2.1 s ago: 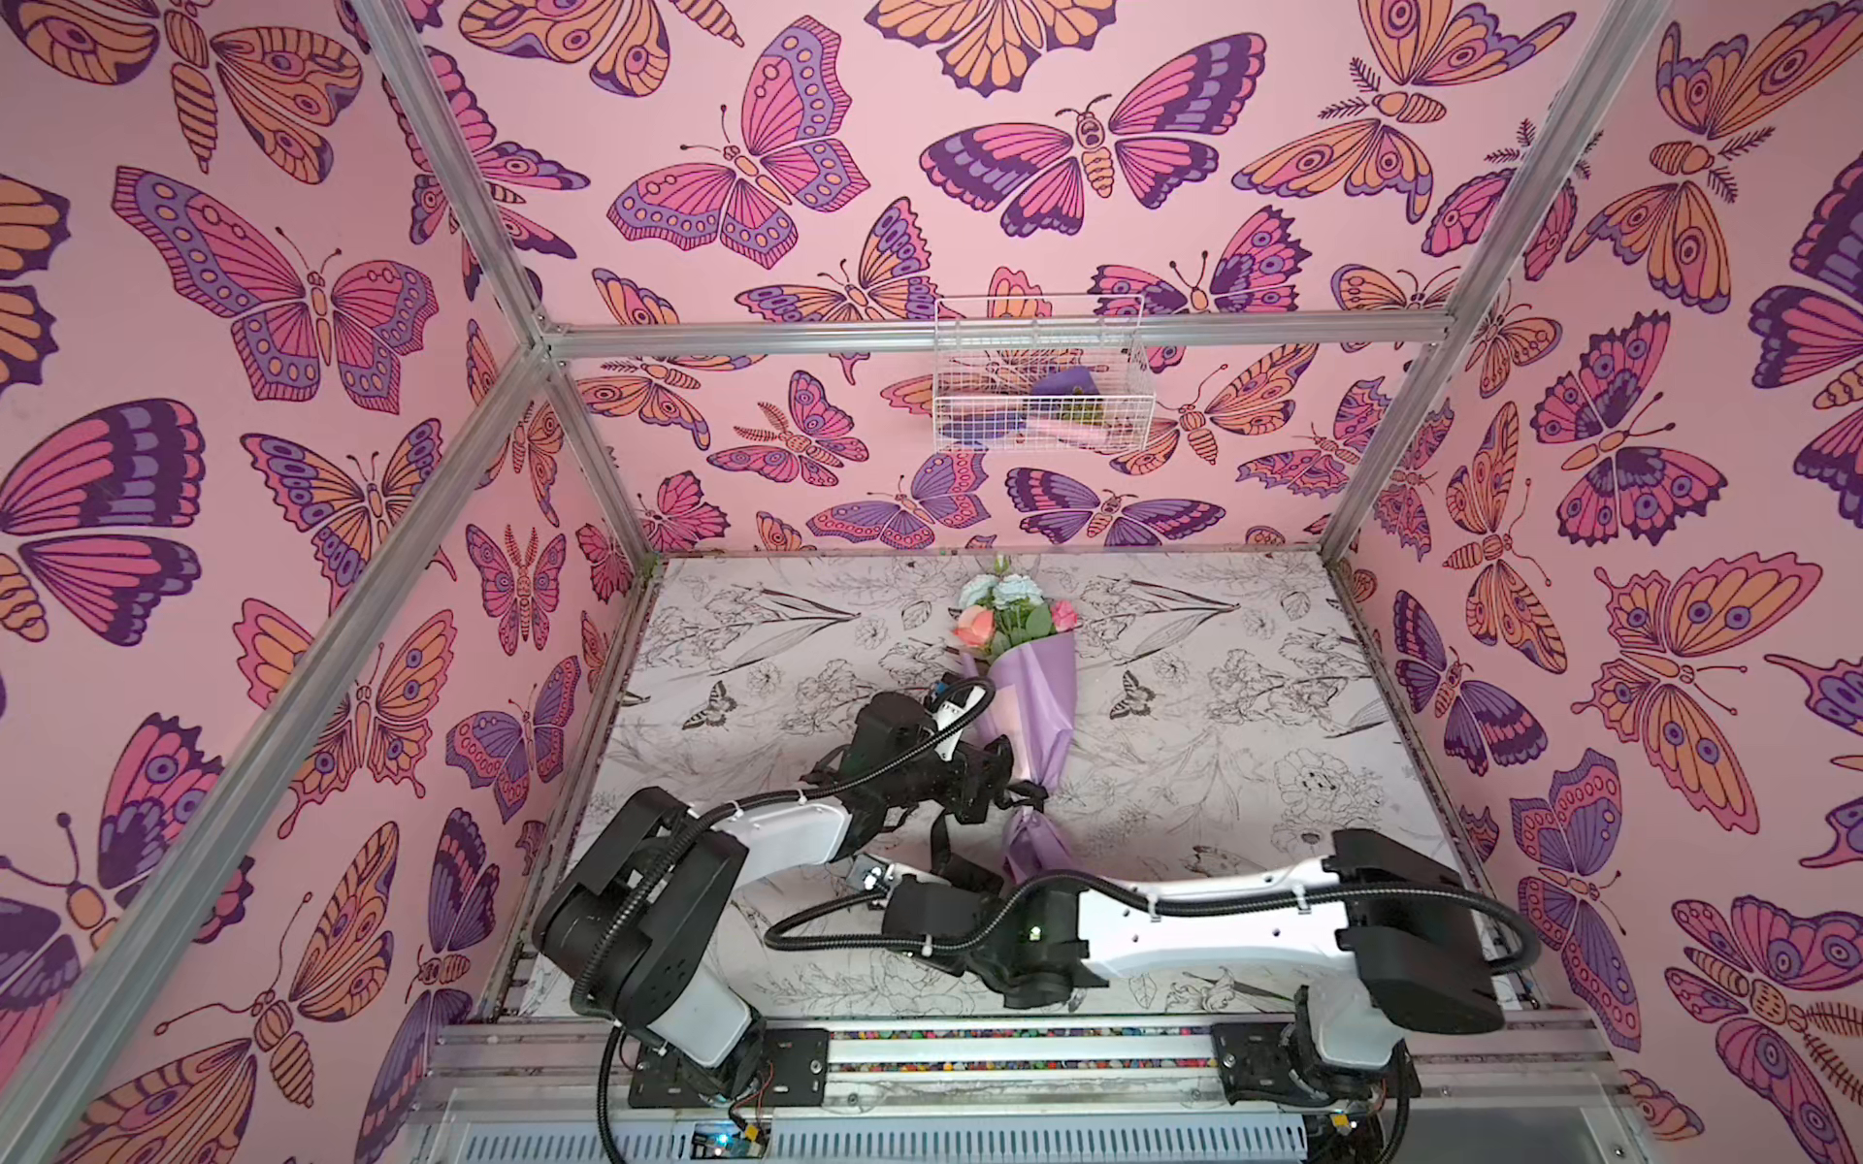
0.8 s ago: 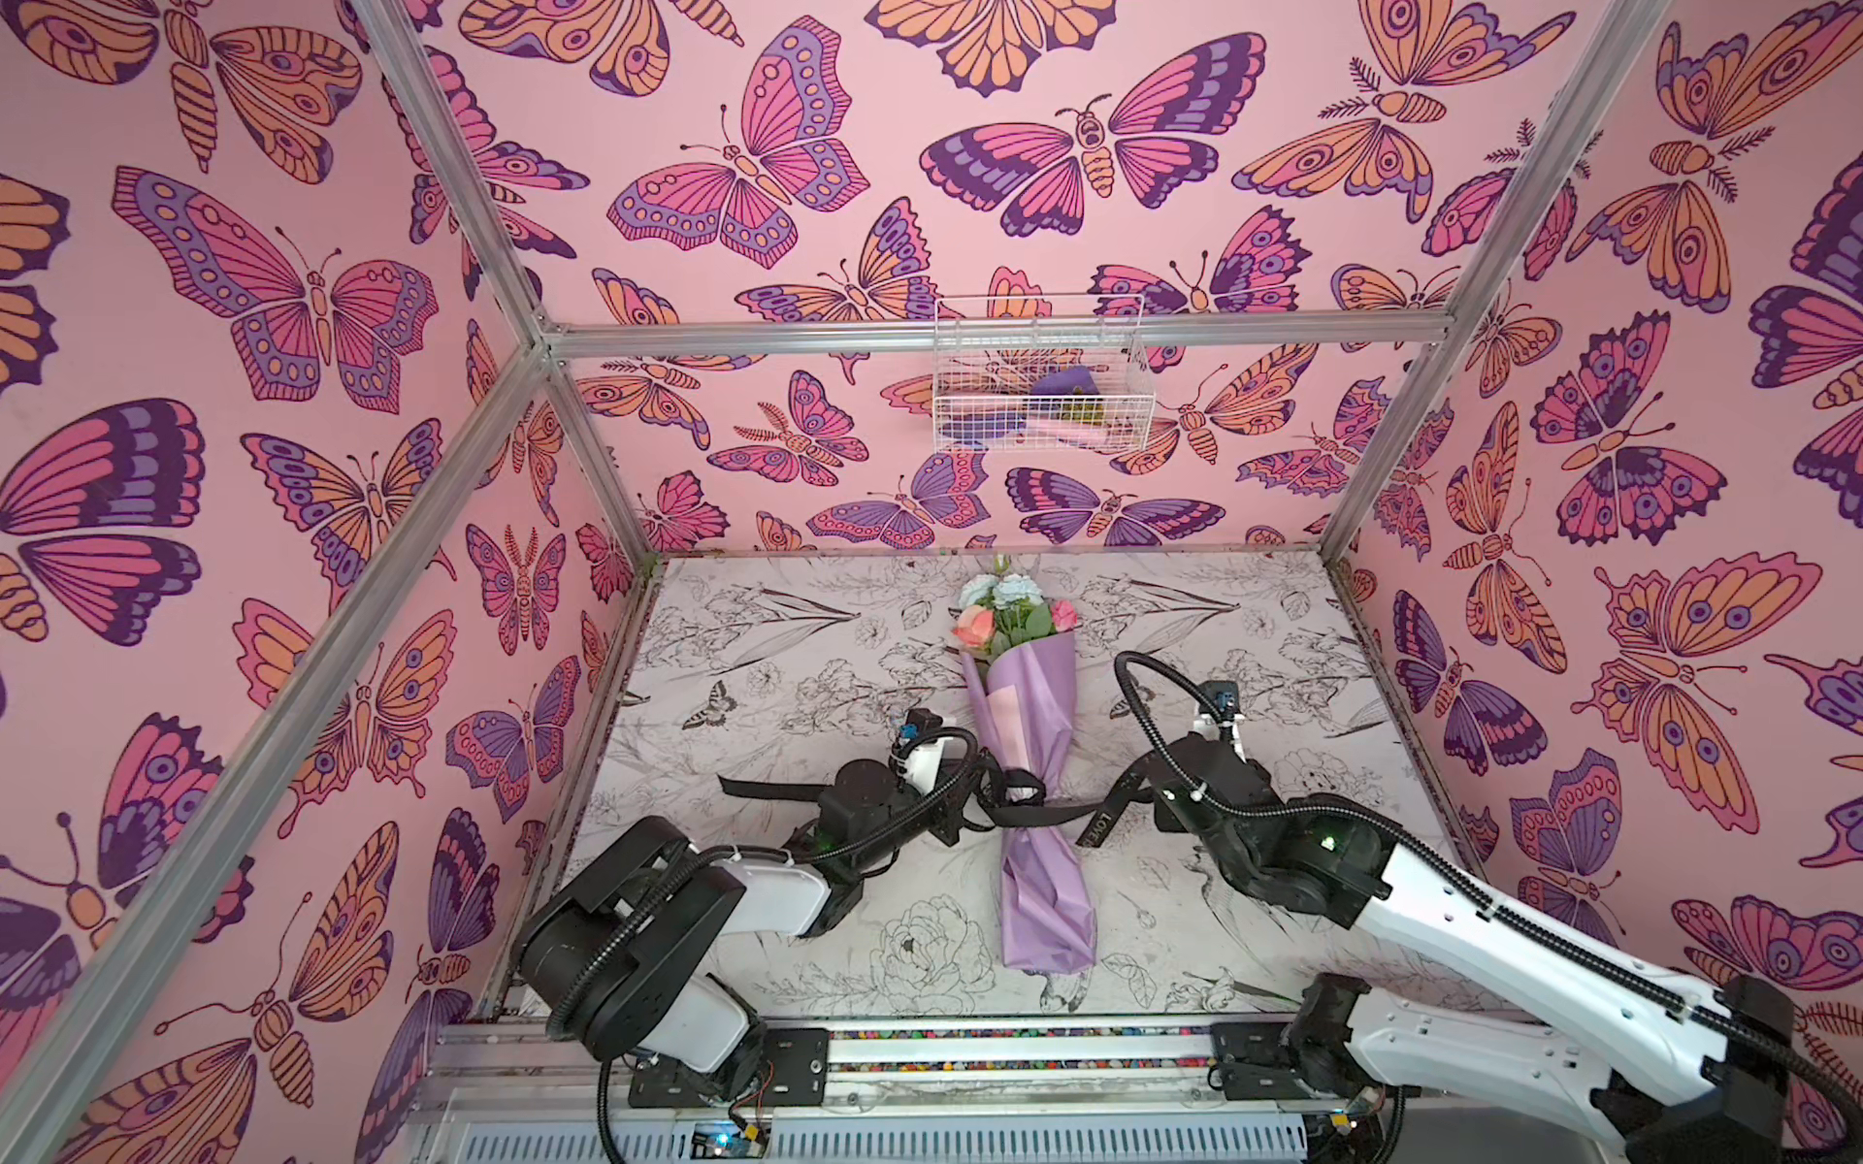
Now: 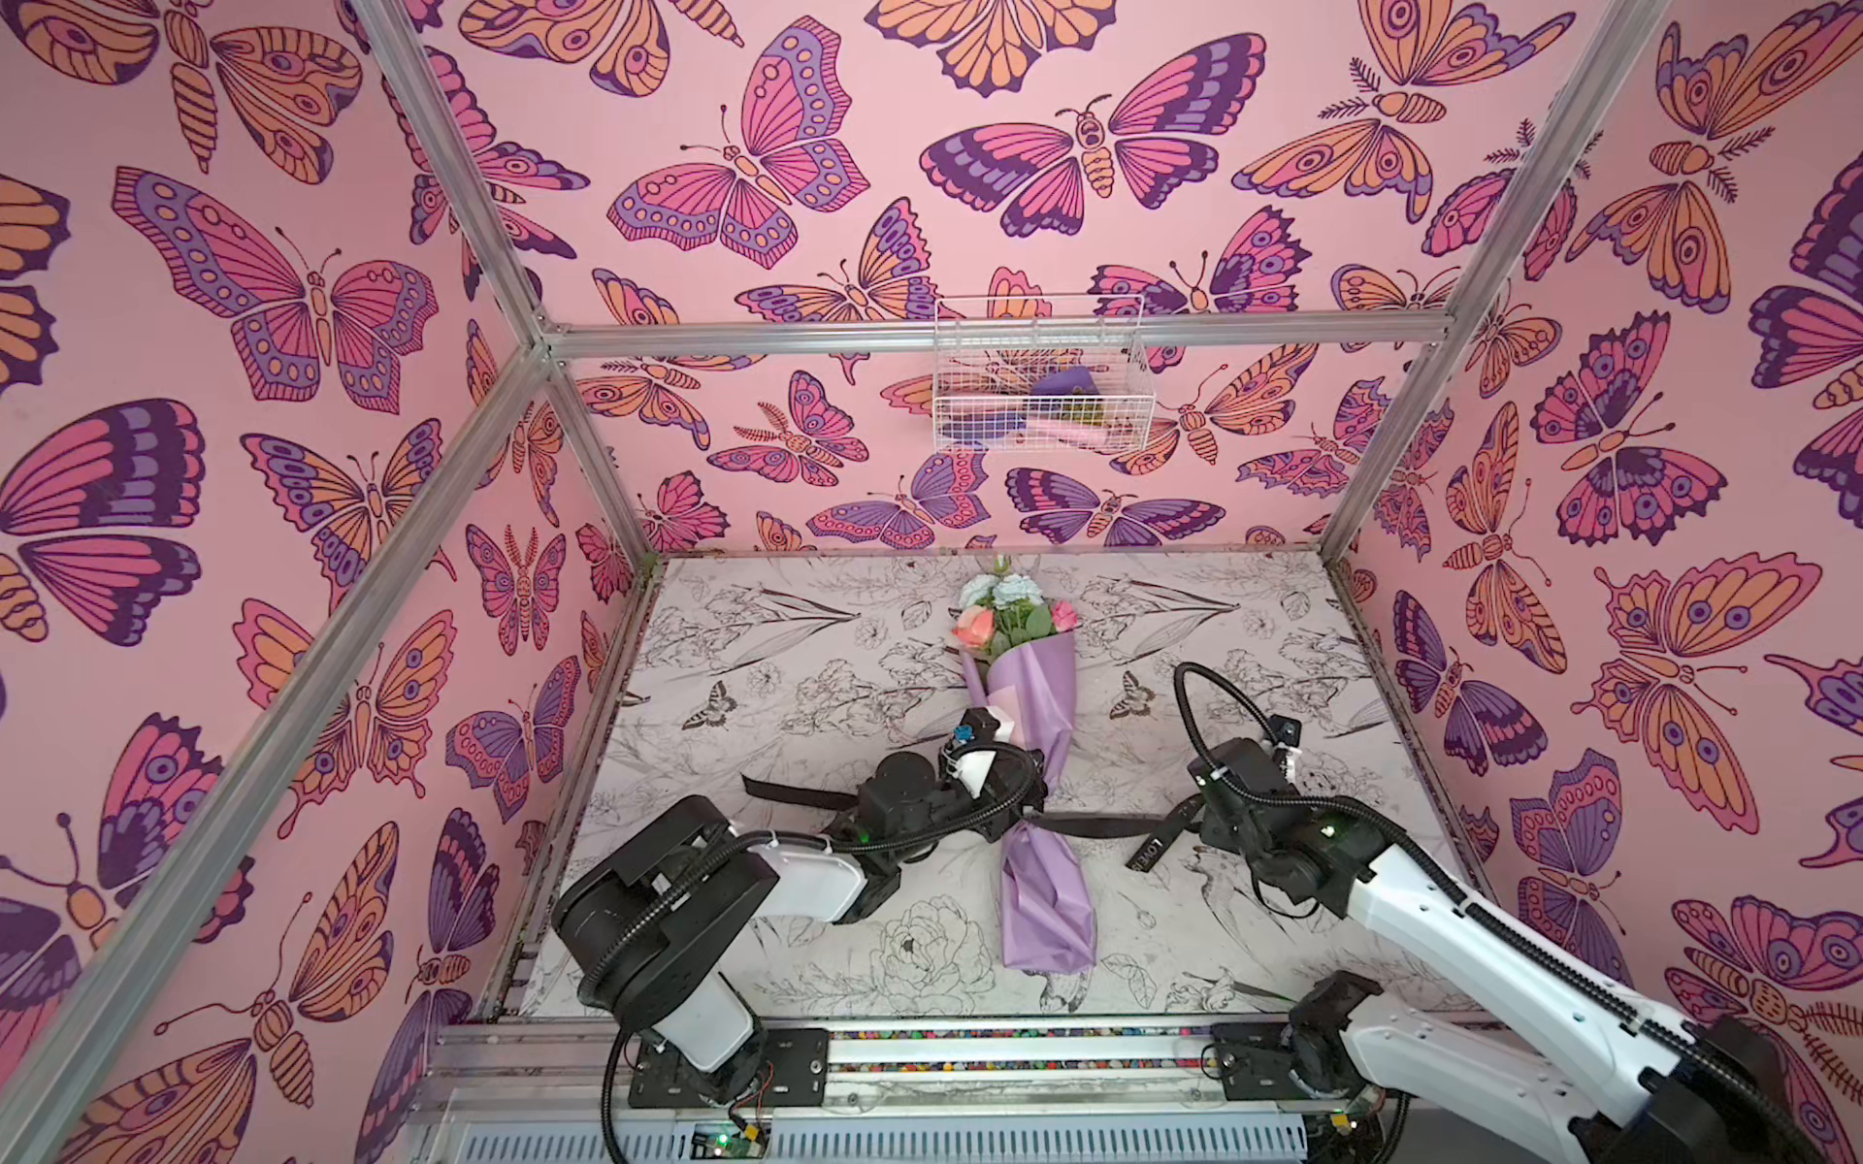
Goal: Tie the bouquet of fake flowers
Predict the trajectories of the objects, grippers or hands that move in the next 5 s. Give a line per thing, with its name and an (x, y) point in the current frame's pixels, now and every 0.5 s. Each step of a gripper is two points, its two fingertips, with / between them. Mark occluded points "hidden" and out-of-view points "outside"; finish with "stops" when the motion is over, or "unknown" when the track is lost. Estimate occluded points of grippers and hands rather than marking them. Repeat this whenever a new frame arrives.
robot's left gripper: (1036, 757)/(1037, 758) (1032, 800)/(1033, 801) (1027, 803)/(1028, 804) (1027, 798)/(1027, 799) (1027, 797)/(1028, 799) (1028, 801)/(1029, 802) (1004, 828)/(1005, 829) (975, 827)/(981, 833) (939, 821)/(978, 843) (955, 749)/(1009, 777) (980, 755)/(1025, 778)
robot's right gripper: (1239, 810)/(1242, 811) (1222, 828)/(1251, 836) (1068, 800)/(1097, 795) (1027, 790)/(1056, 781) (1018, 794)/(1050, 784) (1024, 794)/(1047, 787) (1031, 766)/(1055, 762) stops

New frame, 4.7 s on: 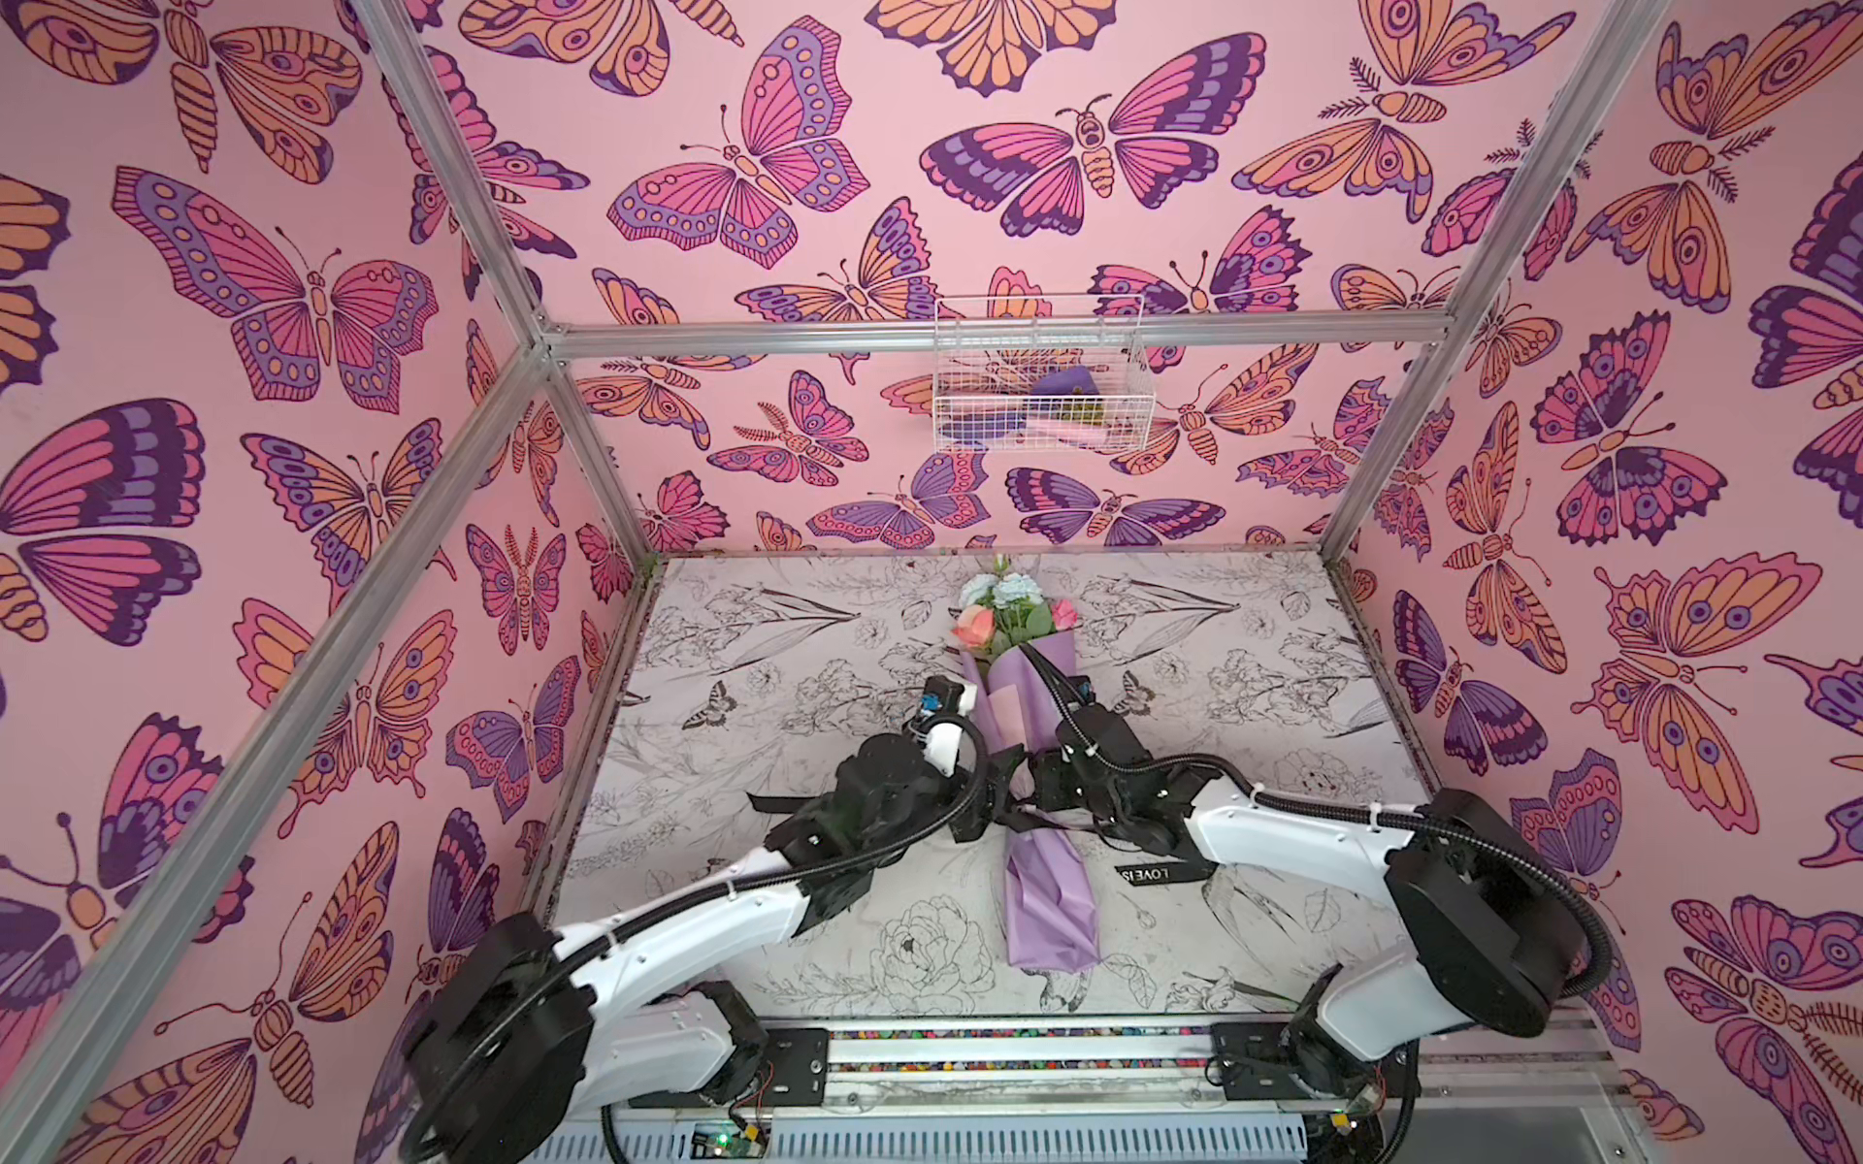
robot's left gripper: (967, 722)/(1021, 749) (981, 753)/(1020, 773) (1008, 764)/(1016, 769) stops
robot's right gripper: (1029, 762)/(1052, 759) (1029, 761)/(1053, 758) (1027, 758)/(1051, 755) (1074, 805)/(1100, 800) (1061, 834)/(1092, 822) (1053, 829)/(1085, 811) (1050, 836)/(1081, 815) (1047, 827)/(1064, 814) (1049, 811)/(1050, 811) (1043, 801)/(1044, 801) (1012, 798)/(1013, 798)

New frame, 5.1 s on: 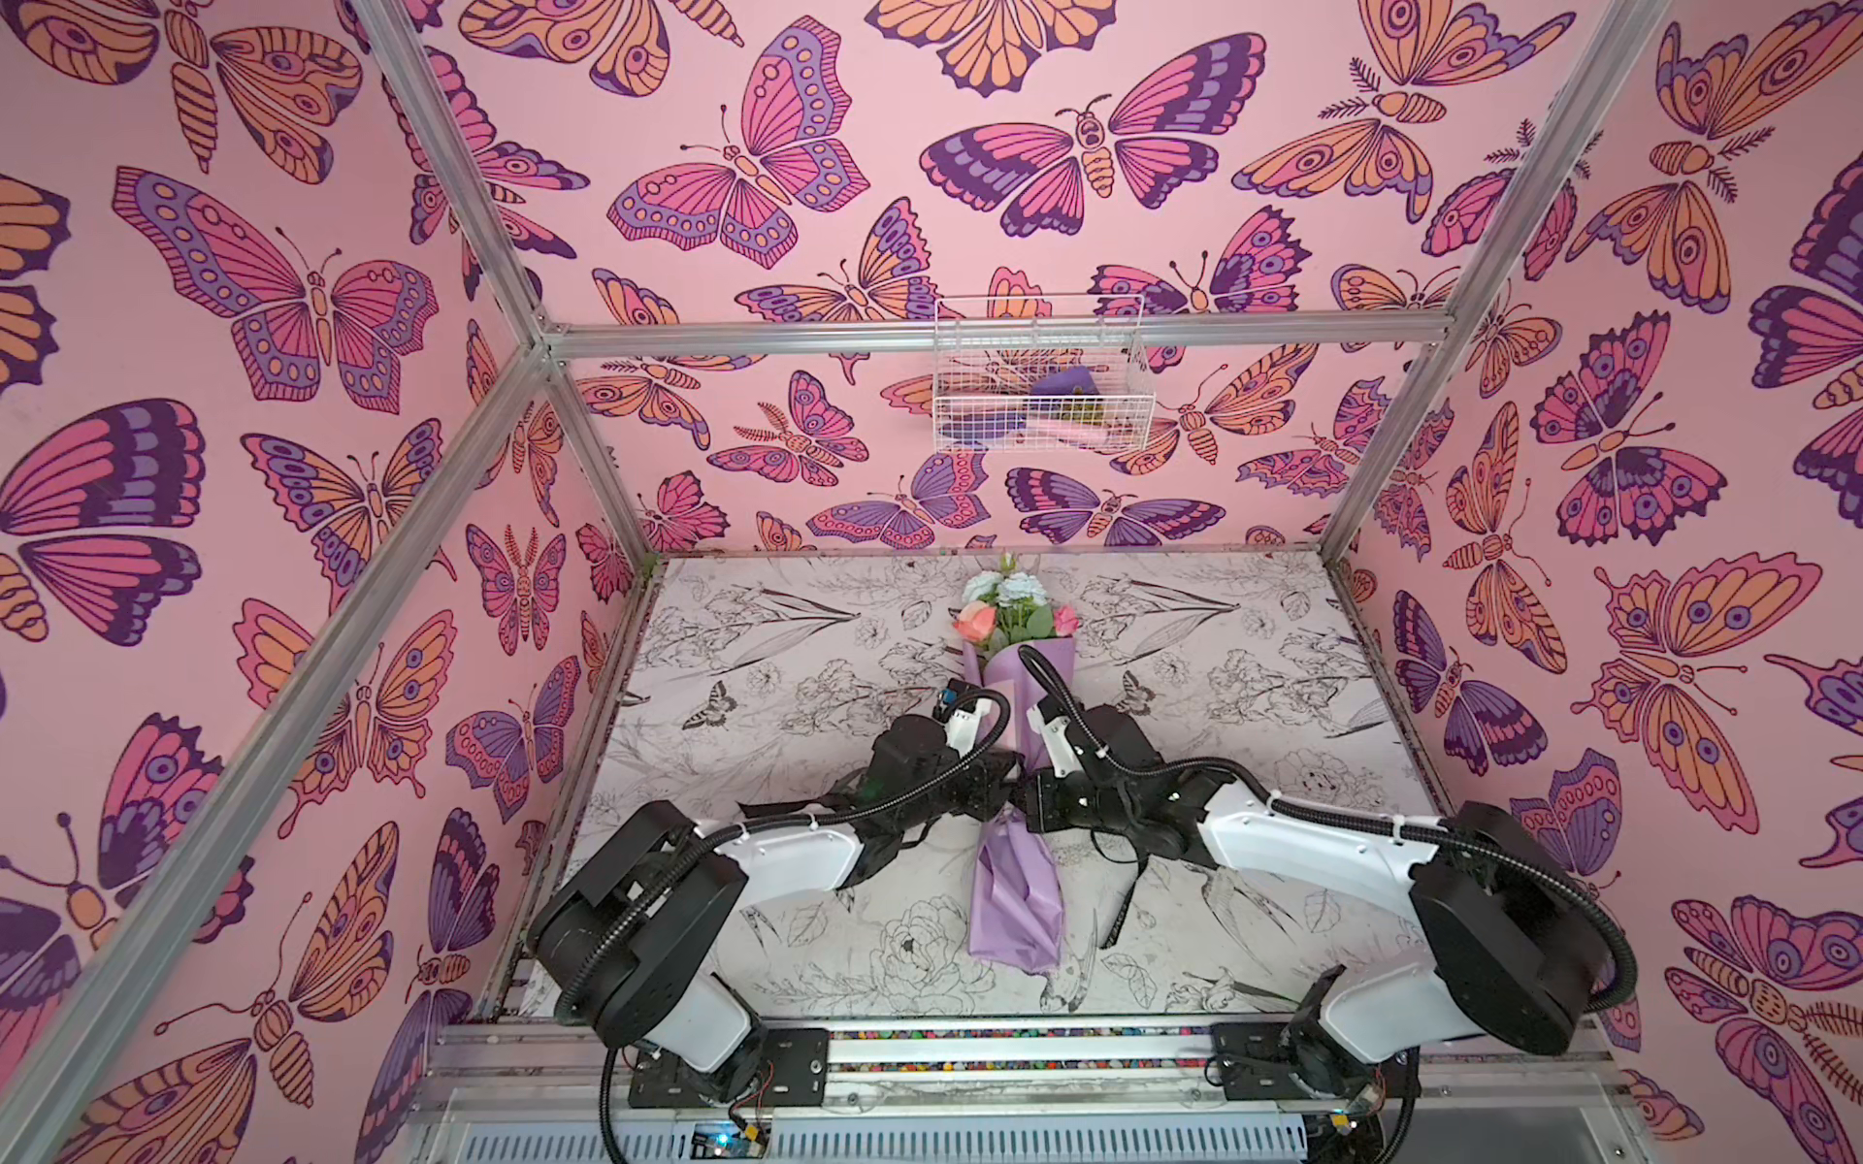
robot's left gripper: (1014, 758)/(1015, 758) (1014, 761)/(1015, 761) (1027, 775)/(1028, 776) (1020, 786)/(1022, 786) (1009, 802)/(1010, 802) (1007, 801)/(1008, 801) (1007, 801)/(1009, 801) (1012, 802)/(1013, 802) (1012, 800)/(1013, 801) (985, 765)/(1008, 771) (986, 767)/(1014, 778)

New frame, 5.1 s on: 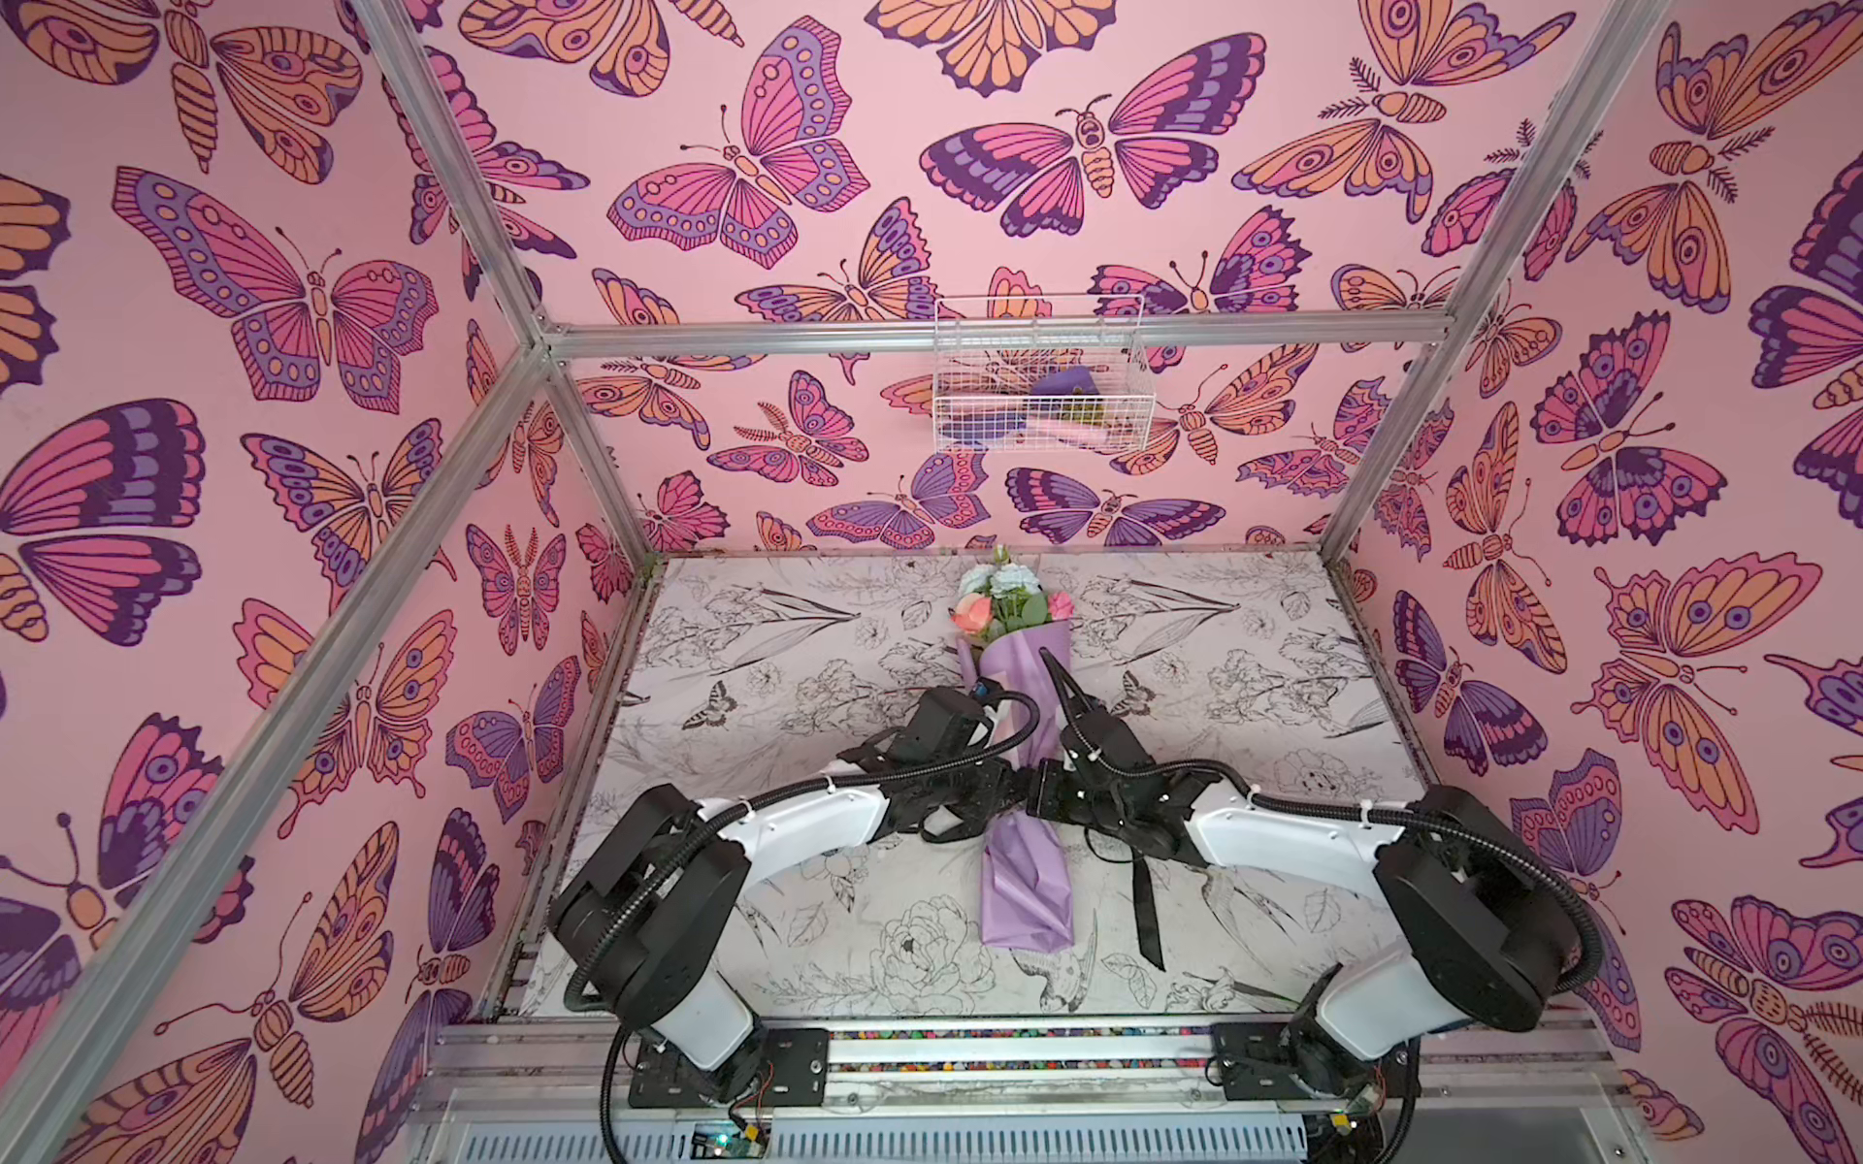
robot's left gripper: (987, 767)/(1014, 780) (1002, 770)/(1007, 772) (1007, 755)/(1008, 755) (1016, 744)/(1018, 744) (1018, 745)/(1019, 745) (1020, 746)/(1022, 746) (1022, 744)/(1023, 744) (1009, 740)/(1032, 744) (939, 781)/(981, 783) (944, 816)/(983, 809) (974, 809)/(976, 808)

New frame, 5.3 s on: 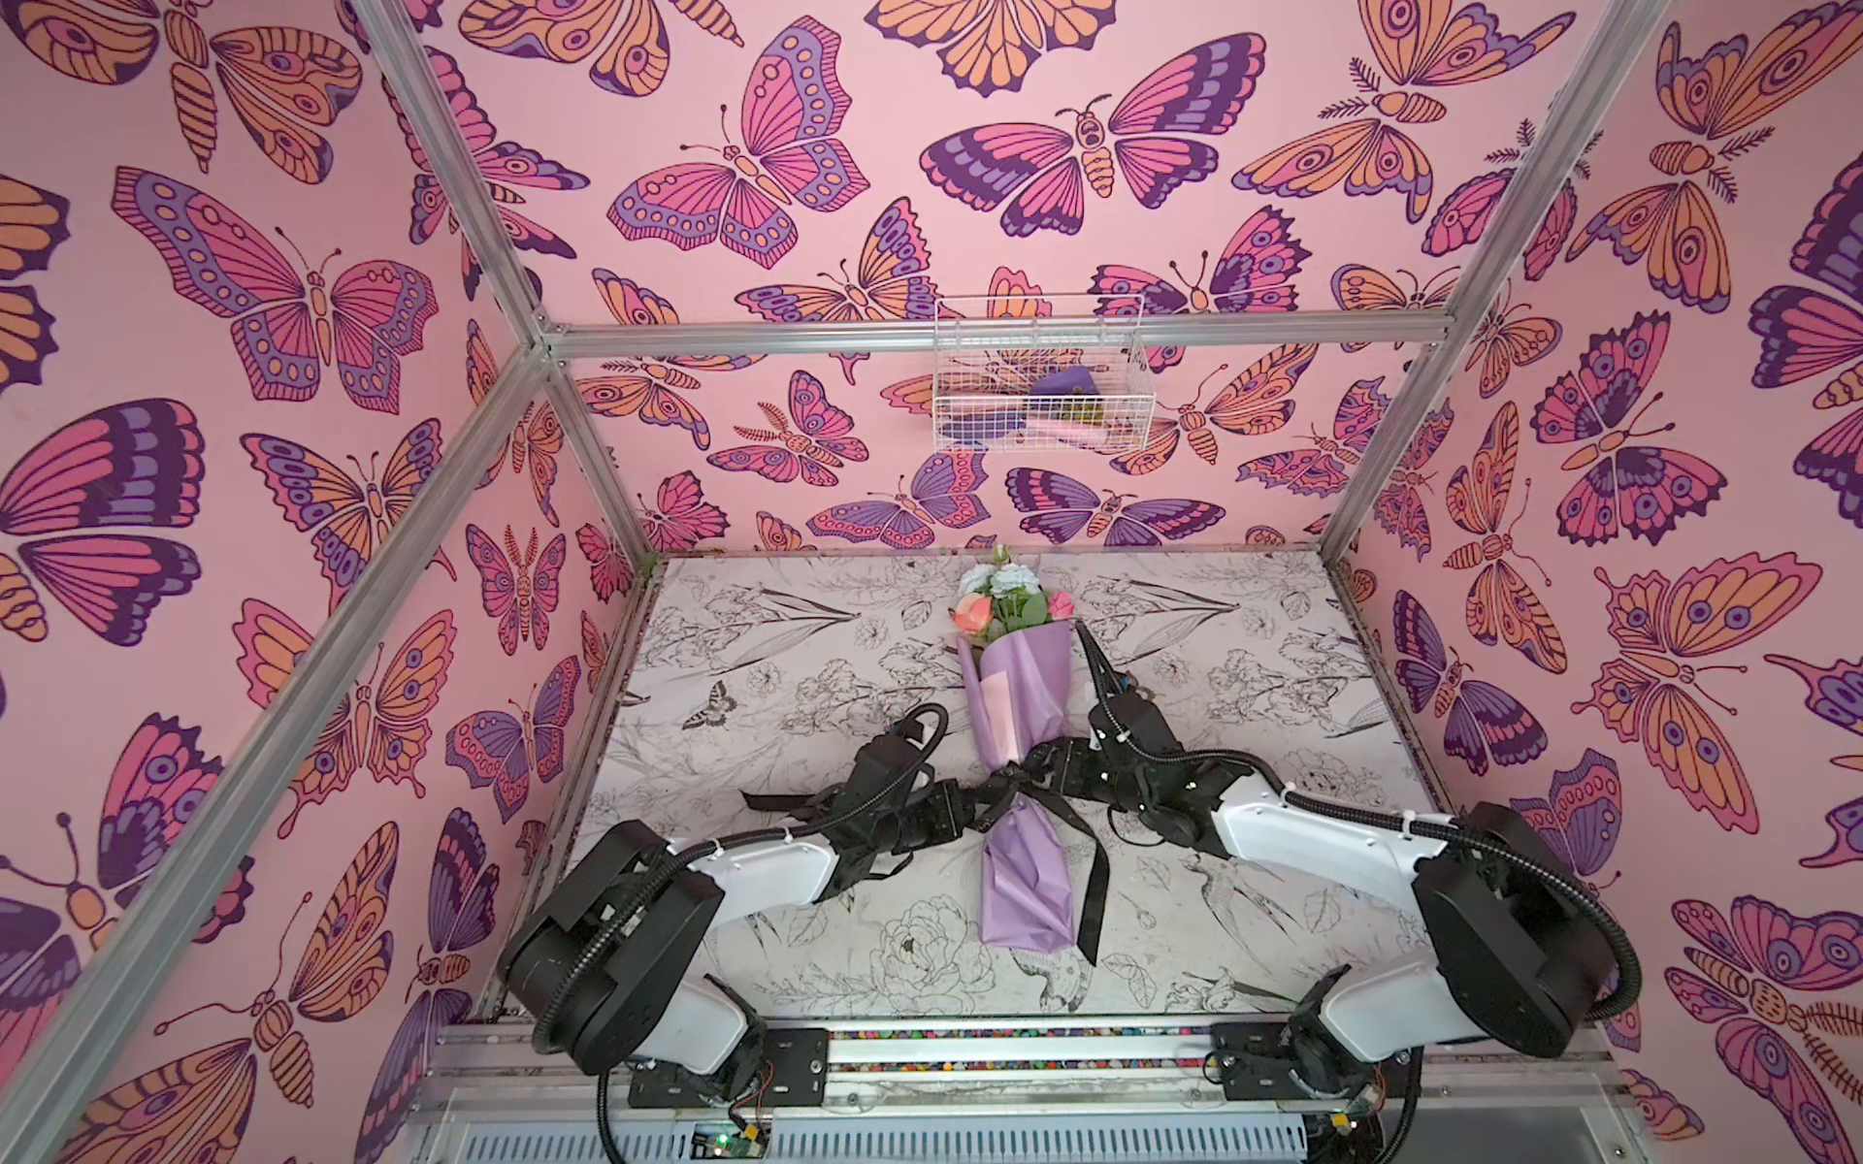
black ribbon: (984, 818) (989, 817) (994, 814) (992, 809) (988, 796) (987, 792) stops
robot's left gripper: (972, 808)/(973, 808) (954, 819)/(956, 819) (942, 822)/(942, 822) (928, 822)/(929, 822) (920, 823)/(921, 822) (916, 813)/(917, 813) (908, 821)/(909, 820) (900, 825)/(902, 824) (892, 825)/(893, 825) (886, 817)/(888, 816) (881, 805)/(882, 805)
robot's right gripper: (1052, 757)/(1053, 757) (1069, 761)/(1070, 761) (1088, 758)/(1089, 757) (1103, 746)/(1104, 745) (1113, 739)/(1114, 739) stops

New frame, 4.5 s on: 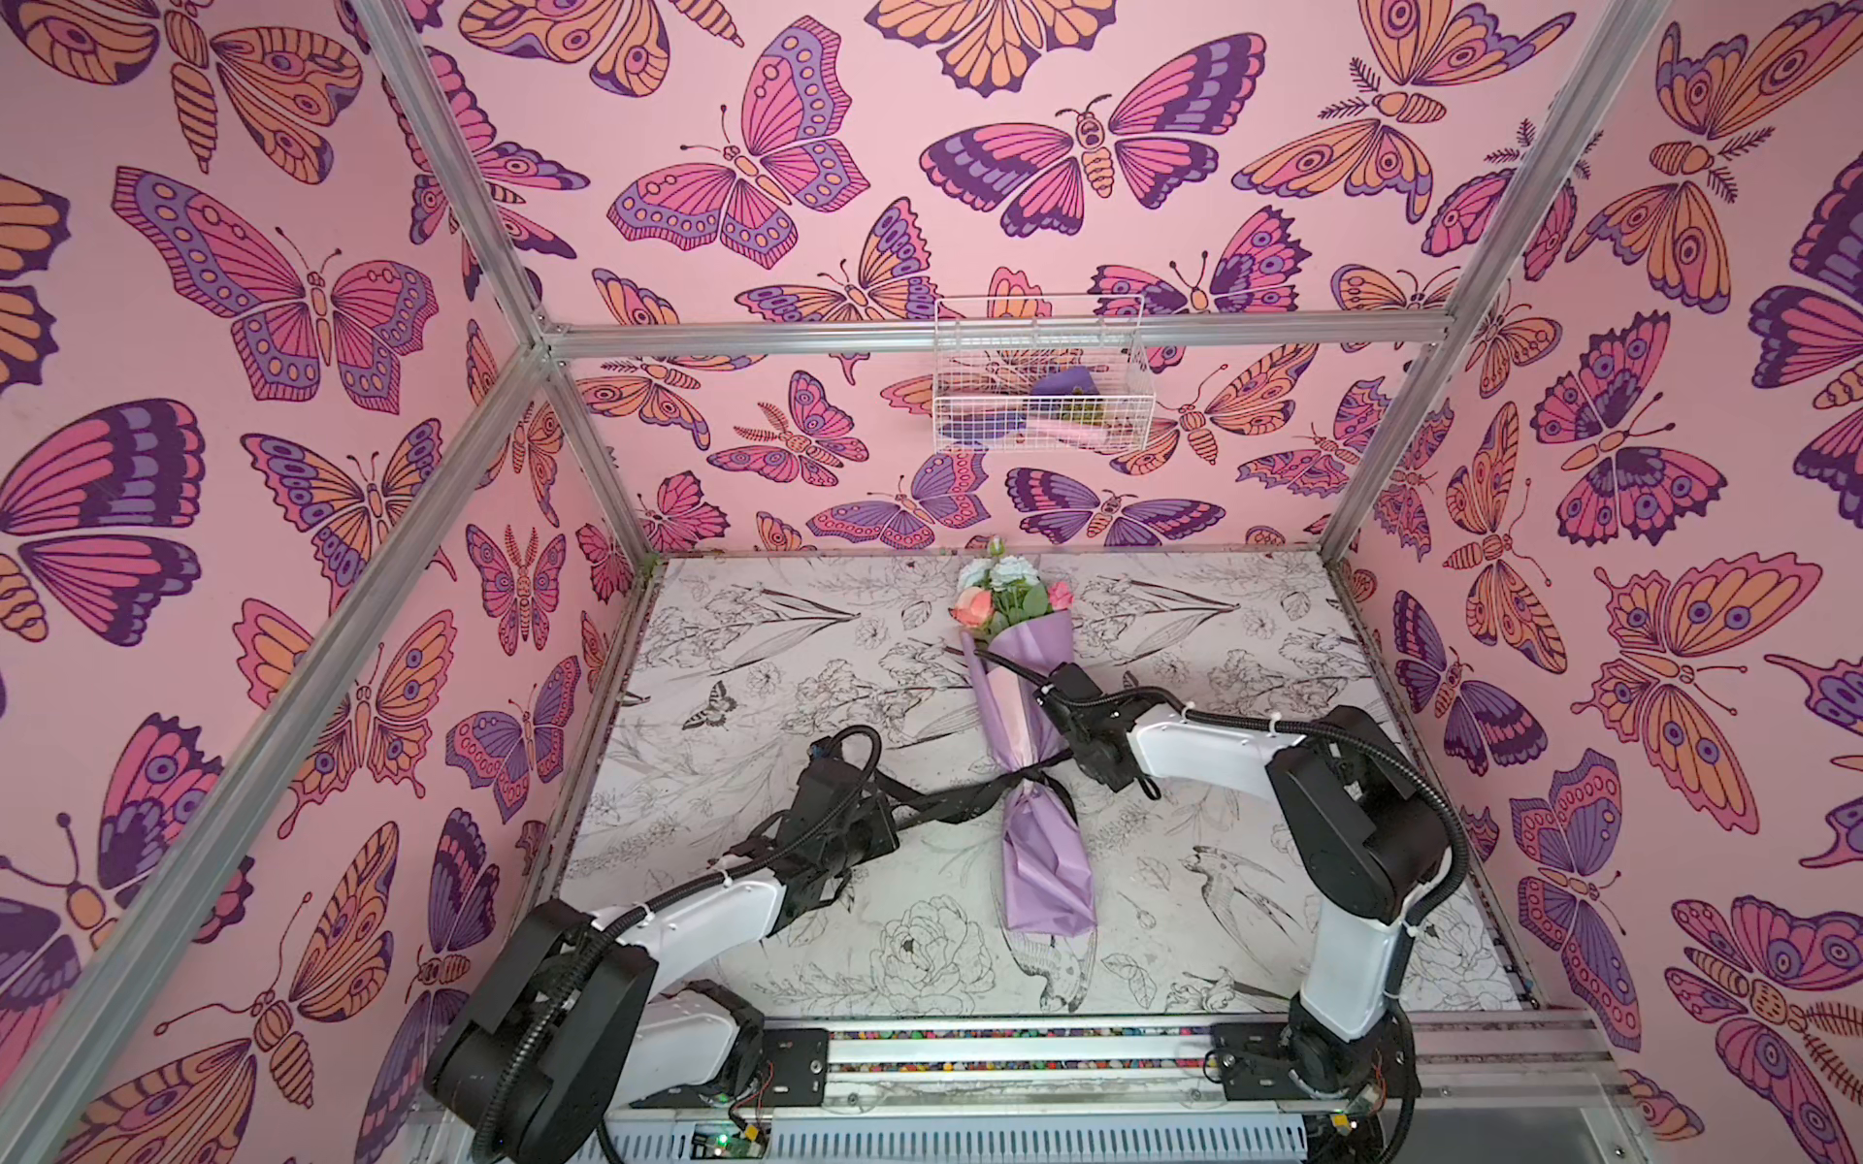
robot's left gripper: (886, 817)/(887, 816) (882, 800)/(883, 800) (909, 745)/(923, 745) (863, 687)/(928, 688) (717, 702)/(801, 686) (701, 795)/(781, 784) (723, 758)/(799, 755) (723, 750)/(793, 746) (741, 714)/(806, 717) stops
robot's right gripper: (1128, 731)/(1129, 730) (1124, 729)/(1125, 728) (1101, 715)/(1141, 699) (1142, 693)/(1212, 681) (1238, 717)/(1333, 727) (1267, 744)/(1357, 768) (1273, 734)/(1357, 761) (1257, 721)/(1337, 742) (1229, 718)/(1306, 729) (1224, 711)/(1298, 721) (1204, 705)/(1272, 707)

